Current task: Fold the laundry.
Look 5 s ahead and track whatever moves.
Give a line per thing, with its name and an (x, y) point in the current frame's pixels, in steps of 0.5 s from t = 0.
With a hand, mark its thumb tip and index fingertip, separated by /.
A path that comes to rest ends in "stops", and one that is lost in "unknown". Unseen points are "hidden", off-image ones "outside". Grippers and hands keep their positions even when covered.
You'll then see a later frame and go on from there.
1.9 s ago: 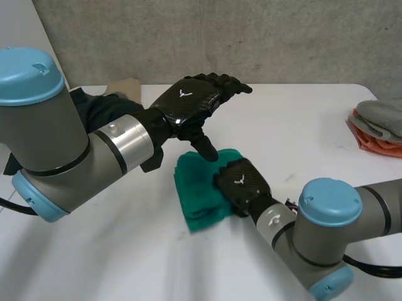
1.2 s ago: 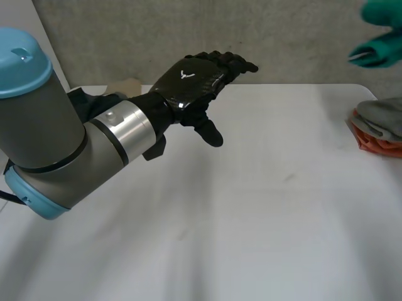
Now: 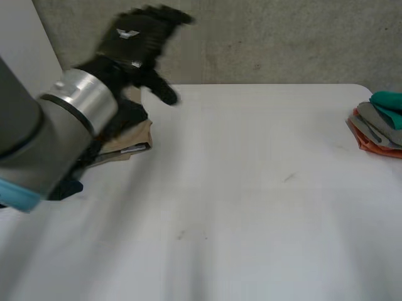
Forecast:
dark navy shorts: (77, 137) (77, 137) (145, 109) (185, 191) (196, 178) (208, 166) (214, 177) (217, 185) (221, 188) (221, 145) (219, 91)
left robot hand: (173, 101)/(192, 20) (71, 129)/(68, 112) (157, 65)/(161, 51) (204, 174)/(215, 150) (195, 162)/(204, 136) (185, 150)/(194, 122) (165, 132)/(174, 122) (136, 159)/(145, 120) (147, 203)/(152, 178) outside outside
right robot hand: outside (332, 172)/(315, 115) (339, 169)/(324, 110) (329, 167)/(307, 110) (309, 143)/(291, 104) (288, 119)/(275, 99) (272, 145)/(262, 129) (267, 162)/(258, 143) (267, 167)/(257, 149) outside outside

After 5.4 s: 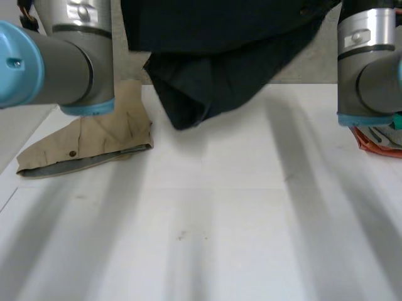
dark navy shorts: (217, 48) (230, 125) (244, 203) (249, 209) (246, 197) (249, 193) (242, 100) (238, 76) (242, 142) (245, 190) (242, 168)
left robot hand: outside outside (176, 248)/(180, 232) (162, 216)/(173, 197) (159, 199)/(169, 179) (157, 174)/(168, 152) outside outside outside (168, 166)/(177, 141) (180, 111)/(184, 79)
right robot hand: outside outside (327, 241)/(327, 223) (324, 213)/(316, 194) (337, 188)/(327, 169) (339, 170)/(329, 151) outside outside outside (315, 184)/(307, 165) (301, 135)/(293, 102)

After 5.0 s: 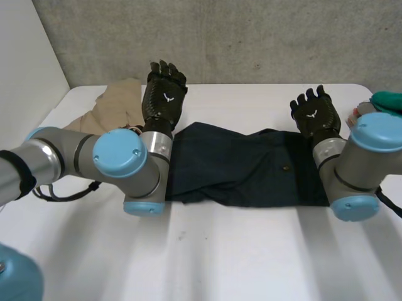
dark navy shorts: (242, 168) (252, 169) (271, 174) (239, 174) (240, 175) (236, 177) (235, 178) (233, 179) (232, 173) (233, 158) (284, 138)
left robot hand: (180, 111)/(184, 79) (175, 153)/(184, 110) (161, 159)/(177, 100) (178, 151)/(194, 88) (217, 162)/(230, 113) (210, 176)/(220, 136) (216, 172)/(241, 113) (225, 166)/(261, 98) (229, 164)/(270, 92) (226, 167)/(266, 98) (226, 168)/(268, 96)
right robot hand: (301, 135)/(293, 102) (329, 179)/(318, 158) (324, 149)/(314, 128) (227, 169)/(211, 129) (281, 170)/(273, 116) (274, 182)/(267, 130) (269, 179)/(256, 129) (263, 192)/(249, 147) (258, 188)/(246, 151) (257, 158)/(248, 133) outside

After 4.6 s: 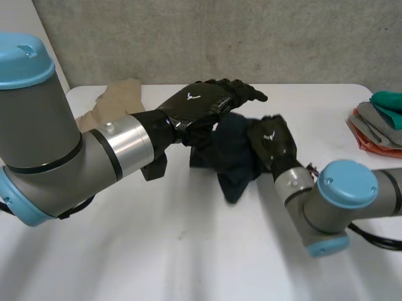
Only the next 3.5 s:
dark navy shorts: (234, 155) (296, 133) (358, 112) (383, 104) stops
left robot hand: (225, 168)/(266, 99) (227, 168)/(268, 95) (229, 168)/(271, 91) (192, 145)/(223, 70) (129, 108)/(142, 36) (100, 133)/(108, 85) (95, 145)/(104, 116) (102, 148)/(111, 119)
right robot hand: (257, 152)/(249, 129) outside outside outside outside (310, 186)/(288, 130) (310, 188)/(289, 132) (310, 188)/(290, 133)

